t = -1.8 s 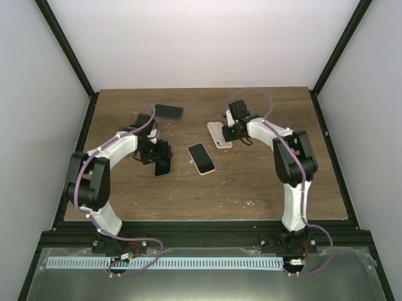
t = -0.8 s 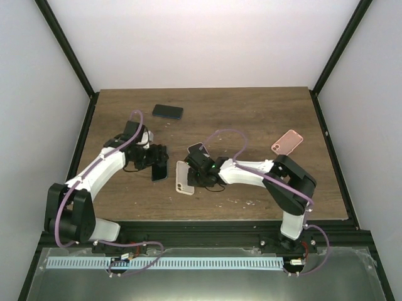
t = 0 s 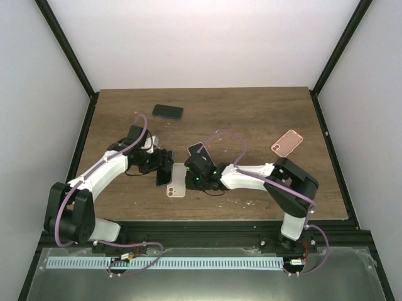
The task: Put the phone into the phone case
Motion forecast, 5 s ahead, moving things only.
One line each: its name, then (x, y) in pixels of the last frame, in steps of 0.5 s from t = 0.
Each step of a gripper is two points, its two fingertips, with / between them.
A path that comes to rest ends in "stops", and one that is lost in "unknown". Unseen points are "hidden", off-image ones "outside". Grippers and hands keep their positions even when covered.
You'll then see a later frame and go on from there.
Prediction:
black phone: (165, 169) (170, 172) (171, 175) (172, 178) (172, 178) (174, 179) (175, 179) (175, 179) (176, 179) (178, 180) (181, 180)
robot's left gripper: (159, 167)/(172, 162) (165, 169)/(178, 165) (165, 174)/(179, 170) (166, 176)/(180, 172) (166, 176)/(181, 173) (166, 175)/(183, 171) (164, 170)/(177, 167) (161, 171)/(170, 168) (166, 175)/(170, 173) (171, 176)/(174, 175) (174, 180)/(177, 178)
robot's right gripper: (186, 183)/(191, 183) (183, 182)/(192, 182) (188, 182)/(197, 182) (189, 182)/(199, 182) (190, 182)/(199, 183) (189, 181)/(199, 181) (188, 181)/(196, 181) (183, 184)/(190, 184) (183, 182)/(188, 182) (184, 181)/(188, 182) (189, 178)/(193, 179)

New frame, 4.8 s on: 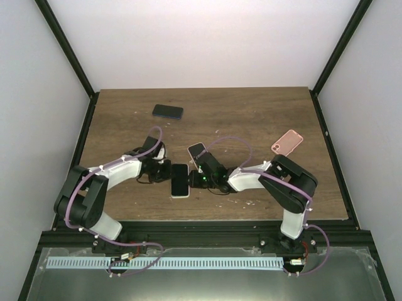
black phone: (180, 180) (182, 181) (183, 182) (182, 182) (180, 181) (180, 182) (180, 180) (180, 174) (182, 169) (185, 176) (185, 176)
beige phone case: (180, 181) (182, 181) (183, 182) (182, 182) (180, 182) (180, 182) (180, 180) (180, 174) (182, 169) (185, 176) (185, 176)
robot's left gripper: (172, 177)/(175, 176) (173, 180)/(179, 178) (174, 184)/(177, 183) (174, 185)/(176, 184) (172, 187)/(176, 185) (173, 187)/(176, 186) (173, 189)/(179, 185) (171, 173)/(180, 168) (175, 162)/(177, 160) (172, 159)/(172, 159) (173, 159)/(172, 159)
robot's right gripper: (186, 180)/(190, 180) (191, 180)/(197, 181) (187, 182)/(193, 183) (186, 180)/(191, 183) (181, 177)/(187, 181) (183, 183)/(186, 184) (184, 185)/(185, 185) (187, 174)/(188, 175) (189, 172)/(189, 171) (192, 178)/(192, 178) (193, 178)/(192, 178)

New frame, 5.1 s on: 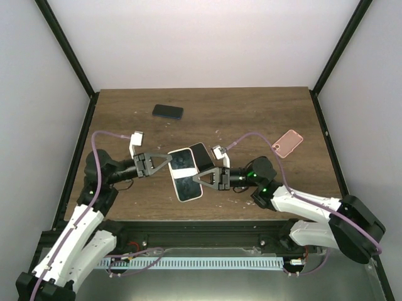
black phone: (185, 174) (187, 159) (186, 153) (187, 151) (189, 149) (189, 150) (190, 154) (191, 168) (183, 179) stops
beige phone case: (185, 174) (187, 159) (186, 153) (187, 151) (189, 149) (189, 150) (190, 154) (191, 168) (183, 179) stops
robot's left gripper: (172, 158)/(172, 158) (176, 166)/(176, 164) (178, 168)/(178, 167) (178, 169)/(178, 168) (178, 170)/(178, 168) (179, 168)/(179, 168) (178, 172)/(180, 170) (165, 165)/(176, 161) (152, 166)/(168, 162) (155, 170)/(169, 165) (168, 171)/(175, 167)
robot's right gripper: (193, 177)/(193, 177) (194, 160)/(194, 160) (193, 157)/(193, 157) (193, 157)/(193, 158) (195, 152)/(196, 152) (194, 153)/(195, 154) (194, 157)/(195, 158) (197, 172)/(198, 172) (187, 181)/(188, 181) (183, 175)/(190, 176) (209, 160)/(212, 160)

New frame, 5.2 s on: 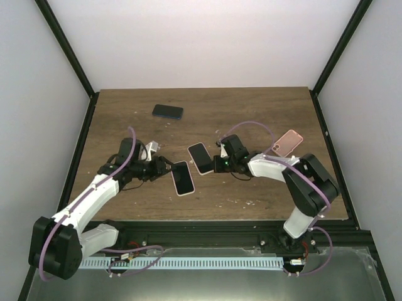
dark blue phone: (168, 112) (168, 112) (168, 112) (168, 112) (168, 112) (190, 119) (205, 128) (221, 143) (232, 160) stops
pink phone case: (287, 144) (287, 144) (287, 144) (287, 144) (287, 144) (287, 144) (287, 144) (287, 144) hidden (274, 140) (255, 142)
robot's left gripper: (168, 170)/(175, 167) (165, 167)/(175, 160) (151, 128)/(166, 116) (141, 112)/(152, 101) (152, 104)/(161, 95) (179, 108)/(187, 100) (198, 115)/(206, 108) (212, 129)/(221, 122) (219, 148)/(229, 143) (216, 156)/(226, 151) (207, 159)/(218, 154)
robot's right gripper: (212, 165)/(213, 165) (213, 167)/(214, 167) (210, 151)/(229, 152) (209, 138)/(228, 142) (236, 128)/(255, 137) (270, 138)/(283, 146) (270, 139)/(277, 143) (270, 145)/(276, 148) (271, 154)/(273, 155) (263, 155)/(264, 155) (251, 159)/(251, 159)

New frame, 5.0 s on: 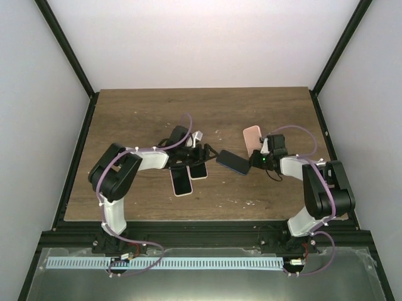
dark blue phone: (234, 162) (221, 165) (217, 165) stops
pink phone case: (254, 142) (234, 154) (230, 161) (231, 161) (232, 160) (239, 159) stops
robot's left gripper: (206, 159)/(218, 154) (201, 153)/(212, 148) (191, 152)/(204, 149) (181, 153)/(197, 152) (175, 156)/(191, 157) (171, 158)/(188, 159) (167, 159)/(185, 160) (163, 159)/(181, 161) (161, 159)/(179, 162) stops
robot's right gripper: (250, 160)/(250, 160) (229, 173)/(230, 173) (237, 175)/(241, 177) (238, 157)/(245, 157) (240, 159)/(241, 159) (248, 162)/(250, 162) (233, 159)/(249, 163) (205, 160)/(224, 162) (208, 164)/(228, 164) stops

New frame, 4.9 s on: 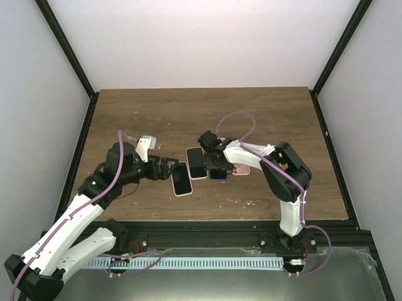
dark blue phone: (217, 165) (217, 161) (232, 155) (243, 155) (241, 156) (240, 157) (238, 158) (238, 159) (237, 159) (236, 160) (225, 166)
pink phone case: (239, 159) (239, 159) (239, 159) (239, 159) (239, 159) (239, 160) (237, 160) (236, 160) (236, 160) (235, 161) (224, 167)
robot's left gripper: (160, 158)/(178, 162) (160, 158)/(178, 161) (160, 158)/(178, 161) (161, 158)/(179, 161) (161, 158)/(179, 161) (161, 158)/(179, 161) (162, 158)/(180, 160) (166, 161)/(182, 162) (182, 165)/(192, 164) (197, 167)/(205, 165) (205, 168)/(210, 166)
robot's right gripper: (209, 165)/(226, 165) (207, 162)/(224, 160) (228, 154)/(245, 153) (234, 155)/(251, 153) (233, 156)/(249, 155) (232, 157)/(249, 156) (229, 157)/(248, 156) (234, 154)/(249, 154) (239, 156)/(250, 157) (235, 158)/(245, 159) (225, 166)/(234, 166)

